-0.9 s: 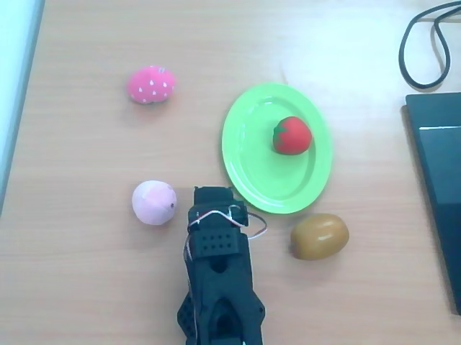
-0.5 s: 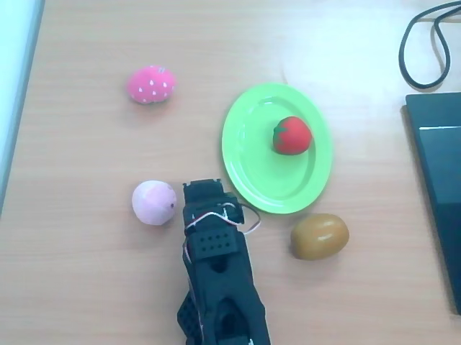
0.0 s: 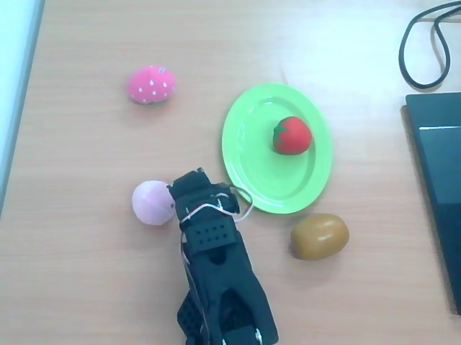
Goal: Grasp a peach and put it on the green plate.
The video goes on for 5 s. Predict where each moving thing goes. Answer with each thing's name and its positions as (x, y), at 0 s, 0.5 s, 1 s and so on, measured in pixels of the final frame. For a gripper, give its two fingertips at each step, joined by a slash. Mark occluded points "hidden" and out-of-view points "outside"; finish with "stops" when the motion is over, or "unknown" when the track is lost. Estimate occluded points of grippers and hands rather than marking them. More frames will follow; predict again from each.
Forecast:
pale pink plush peach: (154, 203) (154, 203) (154, 203) (154, 203) (156, 202) (159, 197) (172, 176) (199, 138) (235, 148) hidden (267, 166)
black robot gripper: (187, 183)/(191, 193) (162, 172)/(181, 197) (144, 183)/(175, 203) (137, 188)/(172, 206) (135, 195)/(170, 209) (141, 191)/(172, 205) (158, 166)/(182, 188) (193, 123)/(202, 153) (237, 131)/(234, 162) (260, 146)/(250, 175) (272, 151)/(257, 181)

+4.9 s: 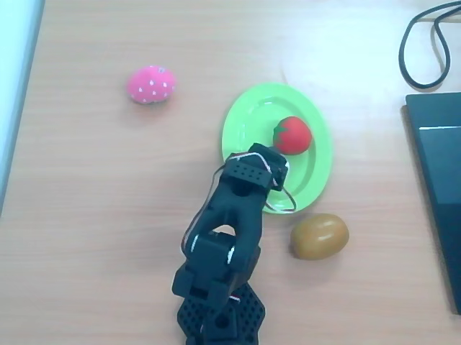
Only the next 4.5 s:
black robot gripper: (271, 153)/(258, 180) (277, 145)/(255, 182) (258, 128)/(243, 171) (232, 140)/(227, 165) (217, 172)/(217, 181) (216, 195)/(216, 201) (217, 204)/(217, 210) stops

